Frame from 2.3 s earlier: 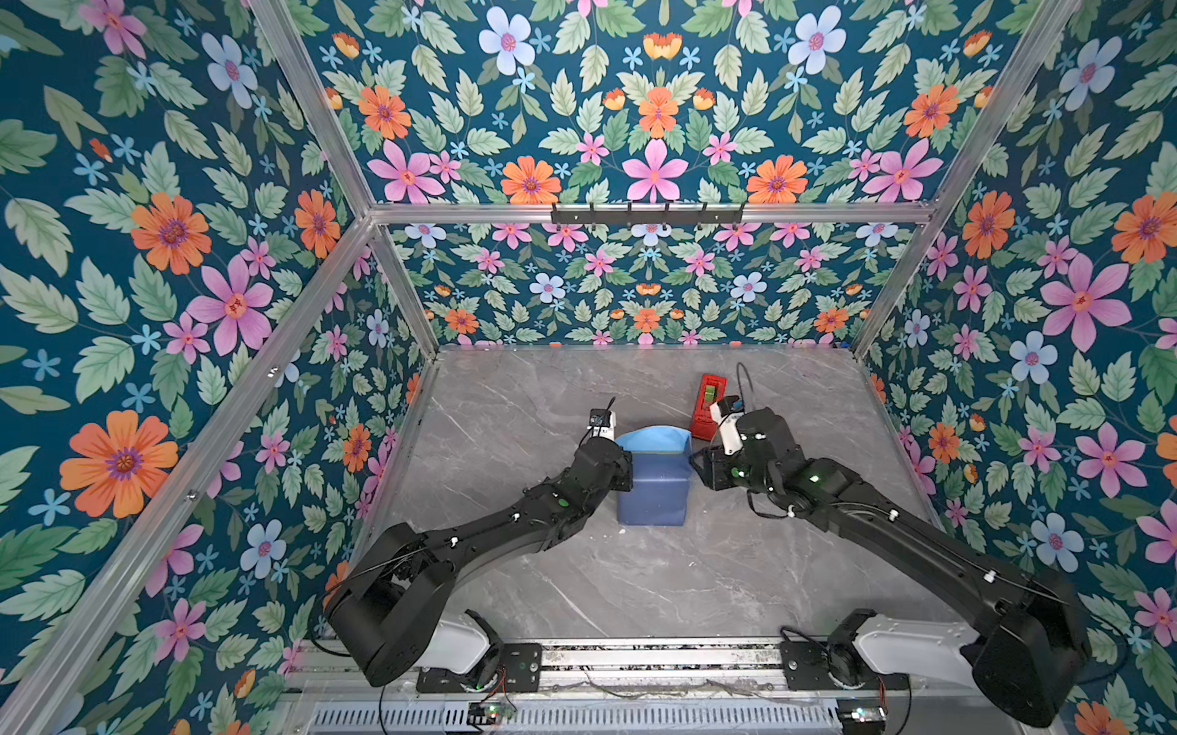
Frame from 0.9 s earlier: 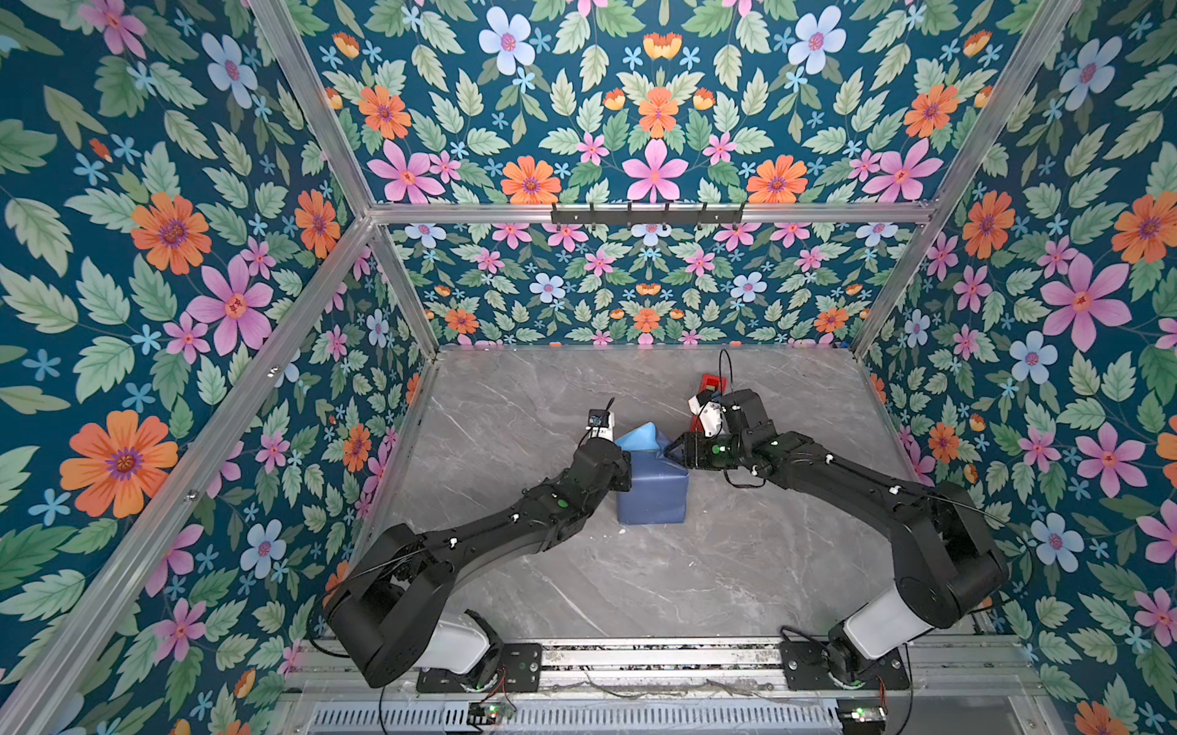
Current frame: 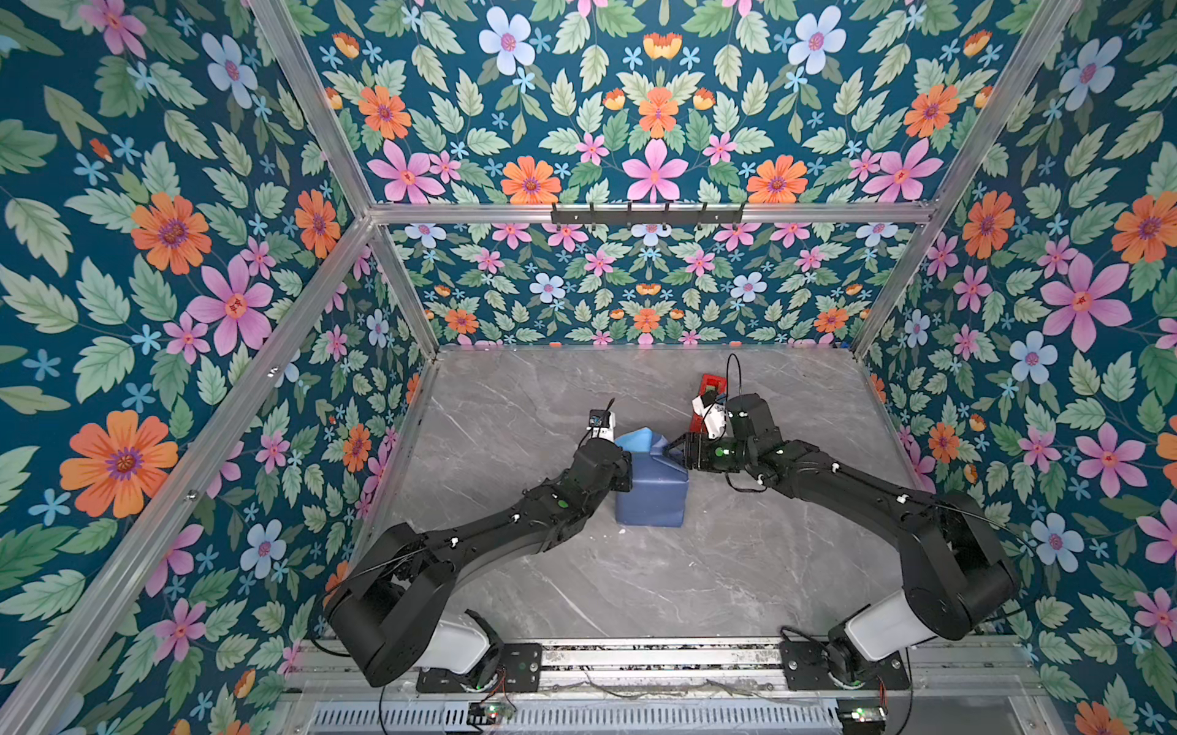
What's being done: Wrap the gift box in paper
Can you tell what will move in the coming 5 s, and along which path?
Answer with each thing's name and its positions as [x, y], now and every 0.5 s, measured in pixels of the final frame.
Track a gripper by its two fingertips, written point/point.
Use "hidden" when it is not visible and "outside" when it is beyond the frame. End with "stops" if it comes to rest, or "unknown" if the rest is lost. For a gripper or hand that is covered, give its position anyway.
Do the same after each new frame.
robot's left gripper: [621, 451]/[622, 451] [622, 451]/[623, 451] [619, 452]/[628, 453] [602, 454]/[626, 457] [593, 463]/[619, 462] [606, 465]/[633, 465] [610, 455]/[637, 454] [604, 455]/[631, 458] [615, 444]/[637, 454] [637, 444]/[647, 453] [645, 446]/[649, 450]

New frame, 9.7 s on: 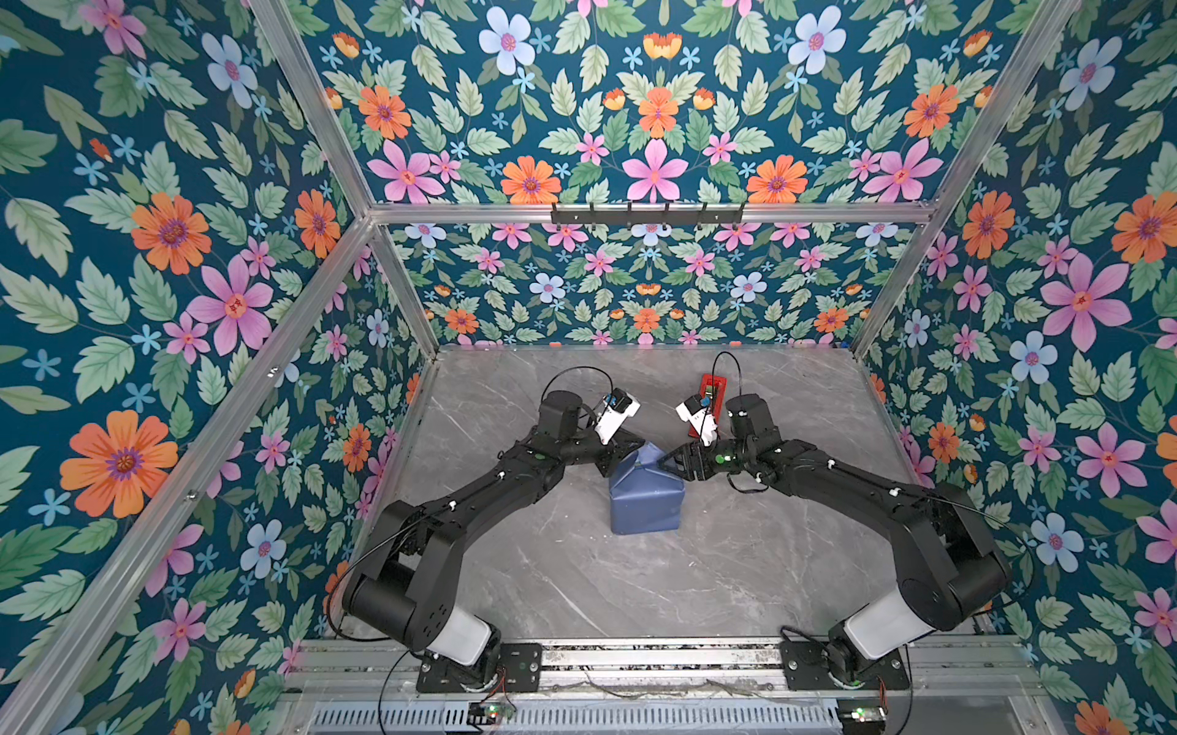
robot's left gripper: [644, 440]/[645, 441] [649, 449]/[651, 451] [651, 467]/[653, 469] [649, 471]/[650, 472] [652, 469]/[652, 469] [652, 469]/[653, 470] [652, 477]/[653, 478] [654, 489]/[657, 493] [655, 492]/[659, 497] [655, 490]/[661, 500] [607, 458]/[639, 472]
robot's right gripper: [658, 462]/[670, 457] [659, 467]/[673, 464] [659, 466]/[673, 465] [660, 464]/[674, 463] [666, 478]/[680, 478] [663, 478]/[676, 479] [663, 480]/[676, 481] [663, 480]/[677, 481] [664, 470]/[681, 473] [656, 476]/[675, 479] [660, 479]/[677, 482]

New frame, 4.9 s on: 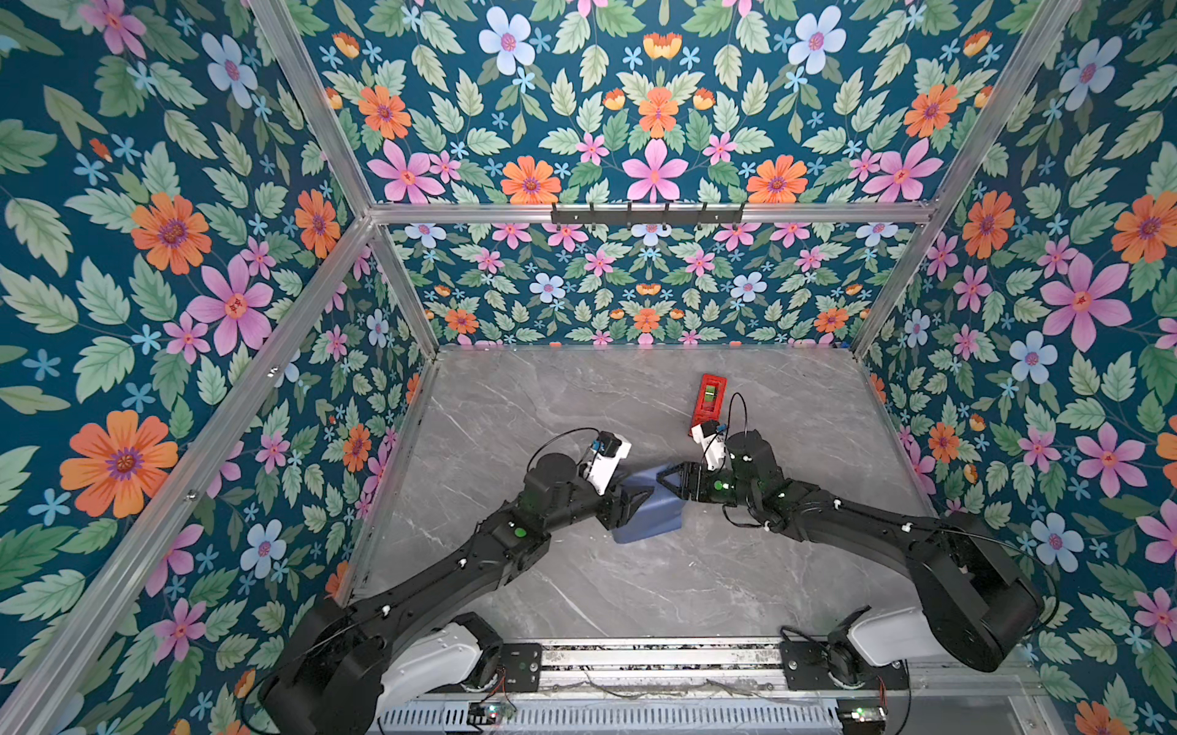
robot's left gripper: [632, 469]/[652, 487] [606, 477]/[640, 482] stops
robot's right gripper: [660, 480]/[678, 482] [659, 478]/[676, 481] [663, 477]/[684, 479] [644, 482]/[675, 482] [646, 490]/[675, 489] [646, 488]/[674, 488] [667, 466]/[704, 464] [724, 416]/[747, 430] [707, 403]/[722, 415] [700, 406]/[711, 415] [700, 406]/[707, 413]

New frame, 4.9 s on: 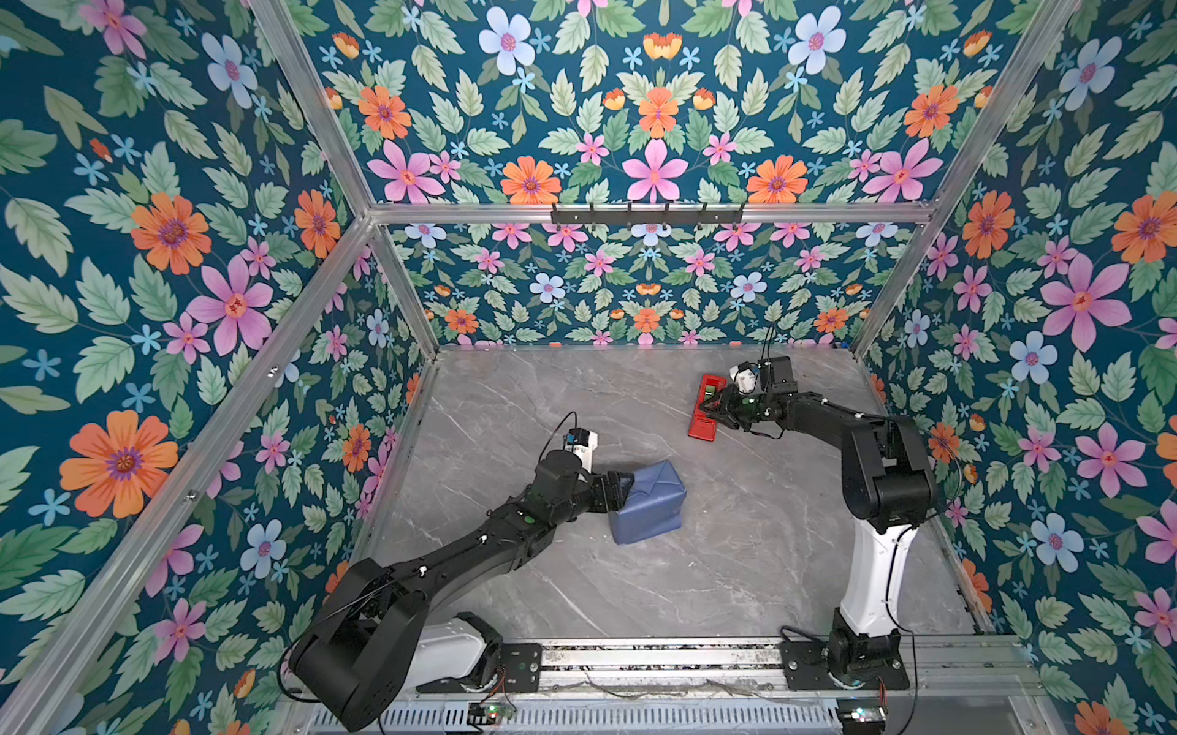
robot's right gripper: [701, 406]/[707, 413] [700, 406]/[704, 411] [701, 407]/[701, 408] [698, 400]/[698, 401] [698, 394]/[699, 395] [699, 389]/[699, 390] [698, 392]/[699, 393] [697, 400]/[698, 401] [696, 434]/[696, 435] [698, 448]/[698, 449] [699, 454]/[700, 455]

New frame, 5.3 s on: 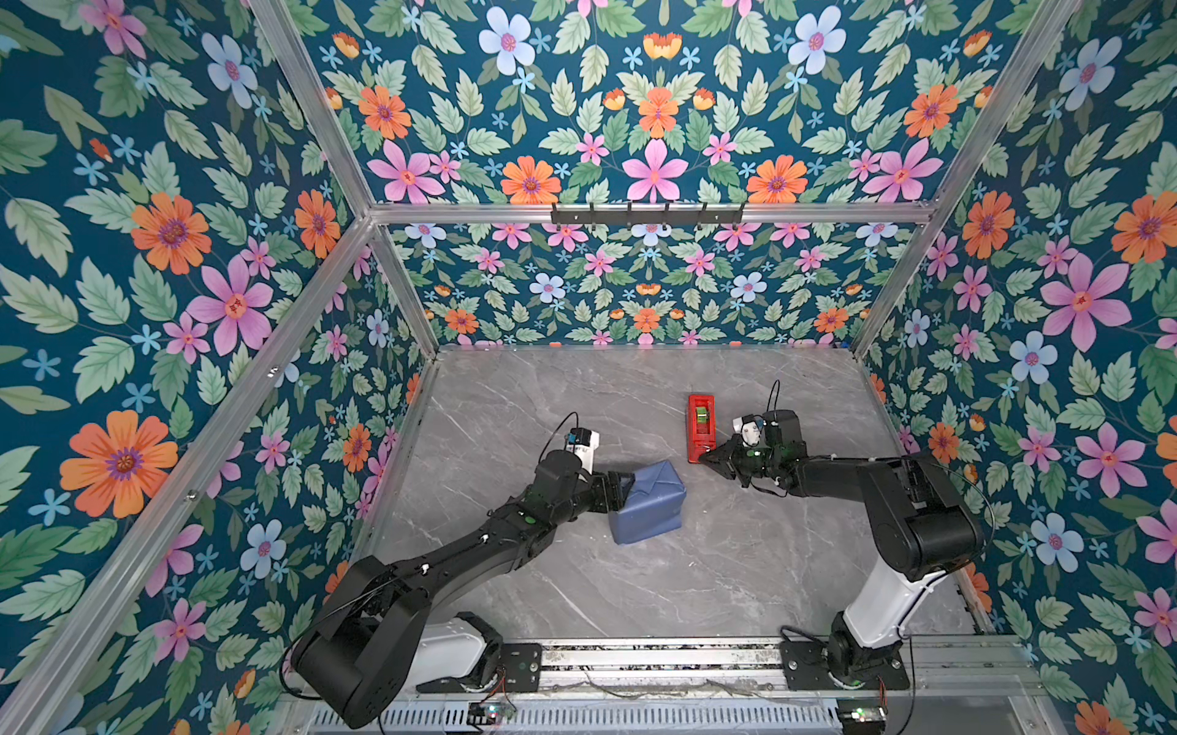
robot's right gripper: [700, 458]/[700, 458] [701, 456]/[702, 457] [710, 457]/[710, 458] [720, 464]/[721, 464] [730, 464]/[731, 464] [685, 477]/[686, 477] [648, 489]/[649, 489] stops

